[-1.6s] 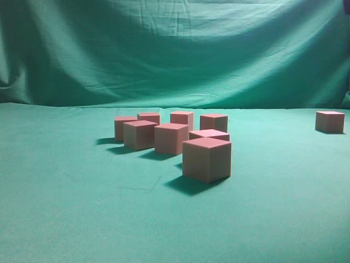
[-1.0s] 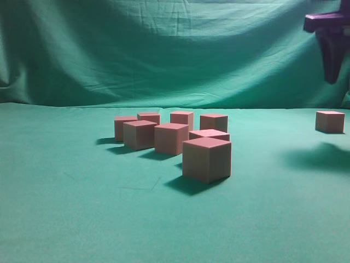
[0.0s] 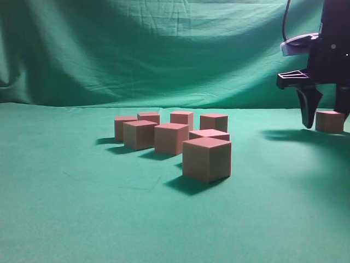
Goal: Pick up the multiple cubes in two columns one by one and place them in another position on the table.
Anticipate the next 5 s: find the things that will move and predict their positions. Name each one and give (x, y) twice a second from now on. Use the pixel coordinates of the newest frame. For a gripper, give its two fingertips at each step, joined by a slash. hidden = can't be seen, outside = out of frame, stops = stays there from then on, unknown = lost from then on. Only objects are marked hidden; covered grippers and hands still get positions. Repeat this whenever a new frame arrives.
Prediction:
pink cube: (330, 122) (288, 77) (245, 33) (212, 42) (184, 85) (157, 129) (144, 153) (144, 161) (143, 165) stops
black robot gripper: (308, 128)/(342, 124) (266, 86)/(300, 80) (224, 43)/(258, 37) (190, 54)/(223, 46) (162, 100)/(192, 90) (134, 147)/(161, 134) (117, 176)/(147, 160) (109, 192)/(147, 171) outside outside outside

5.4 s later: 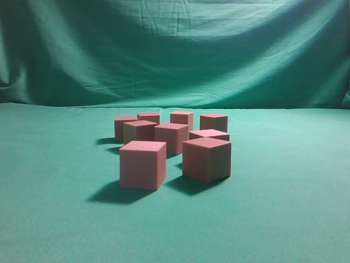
pink cube: hidden hidden hidden hidden (280, 25) (150, 46) (88, 92) (89, 142) (89, 155) stops
black robot gripper: outside (349, 111)/(349, 110) (348, 131)/(349, 129) (349, 124)/(349, 122) (268, 35)/(293, 32) (132, 62)/(169, 59) (69, 111)/(109, 106) (71, 162)/(110, 152) (72, 176)/(112, 164) (36, 152)/(116, 136) outside

